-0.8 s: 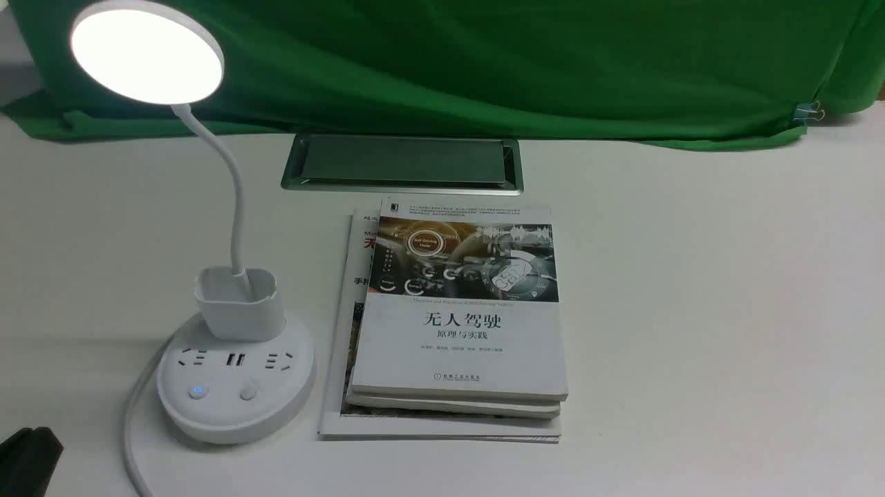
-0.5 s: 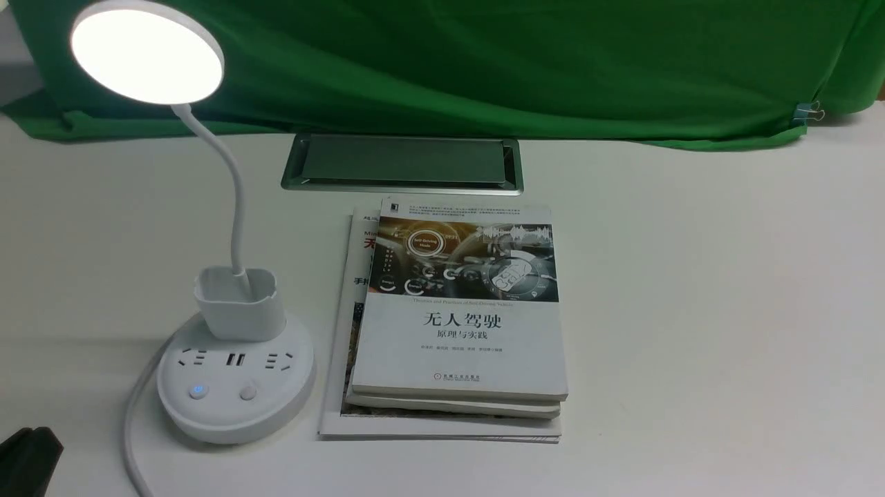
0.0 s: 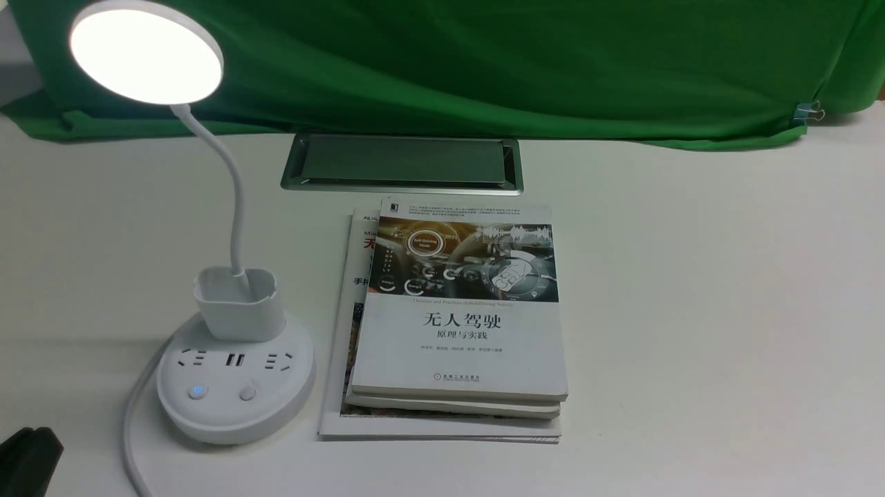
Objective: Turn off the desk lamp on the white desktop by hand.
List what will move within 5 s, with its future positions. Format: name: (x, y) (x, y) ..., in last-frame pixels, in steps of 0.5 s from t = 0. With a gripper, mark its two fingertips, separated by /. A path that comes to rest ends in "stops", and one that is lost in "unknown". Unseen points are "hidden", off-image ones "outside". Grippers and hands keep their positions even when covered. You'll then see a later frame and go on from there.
robot's left gripper: (27, 438)/(34, 438) (3, 409)/(10, 409) outside outside (127, 351)/(133, 351) (221, 368)/(224, 369) (254, 377)/(256, 377) (262, 383)/(263, 383) (260, 399)/(262, 399) (246, 331)/(247, 332) (61, 178)/(63, 178)

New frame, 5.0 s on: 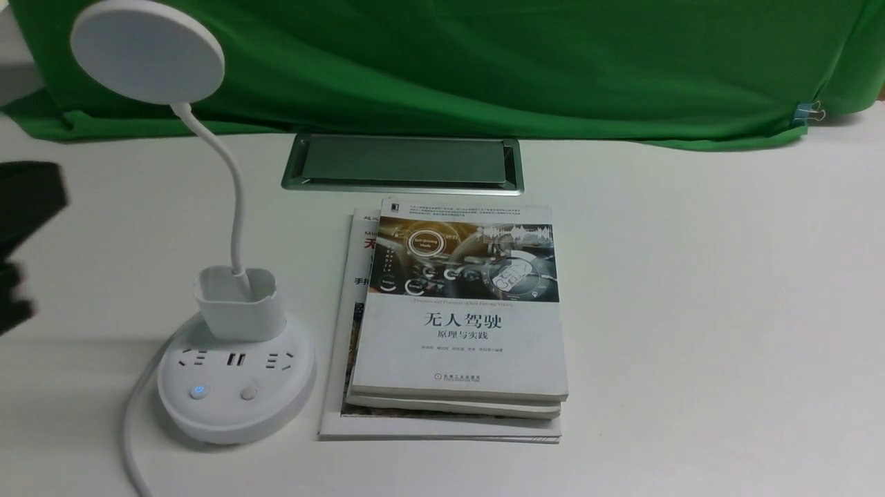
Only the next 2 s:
robot's left gripper: (61, 178)/(63, 178) outside outside (6, 441)/(9, 441) (6, 440)/(9, 441)

